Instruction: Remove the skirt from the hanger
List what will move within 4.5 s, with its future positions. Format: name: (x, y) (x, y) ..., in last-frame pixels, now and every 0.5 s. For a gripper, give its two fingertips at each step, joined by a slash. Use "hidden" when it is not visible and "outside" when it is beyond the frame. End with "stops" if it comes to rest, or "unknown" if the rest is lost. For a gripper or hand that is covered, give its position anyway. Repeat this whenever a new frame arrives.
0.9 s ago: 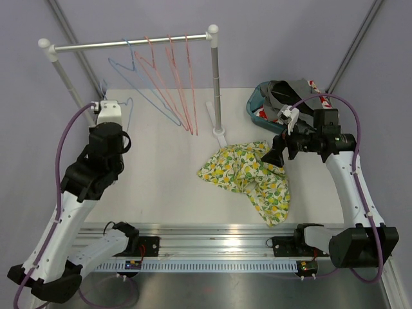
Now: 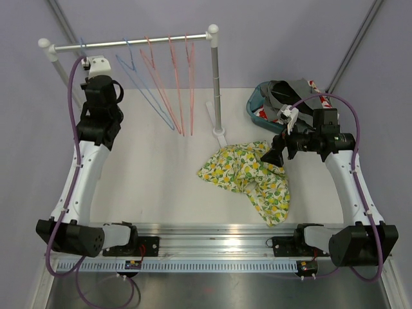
lemon-print skirt: (252, 176) (252, 176) (252, 176) (250, 176) (285, 100) (297, 97) (295, 109) (296, 110) (298, 107) (299, 104)
blue wire hanger: (94, 88) (105, 88) (104, 88) (102, 89) (105, 89) (104, 89) (104, 88) (101, 87) (103, 88) (104, 89)
robot's left gripper: (94, 95)/(95, 95) (95, 100)/(112, 97) (85, 115)/(114, 107) (114, 144)/(138, 141) (118, 148)/(141, 147) (120, 150)/(143, 150) (123, 151)/(146, 152) (130, 155)/(151, 156) (128, 161)/(149, 160) (116, 168)/(138, 162)
robot's right gripper: (261, 158)/(272, 144) (261, 160)/(270, 146) (254, 173)/(263, 158) (257, 160)/(257, 160) (312, 47)/(312, 47) (318, 68)/(318, 68) (284, 110)/(286, 109) (285, 106)/(299, 97) (287, 116)/(308, 109) (306, 127)/(332, 131)

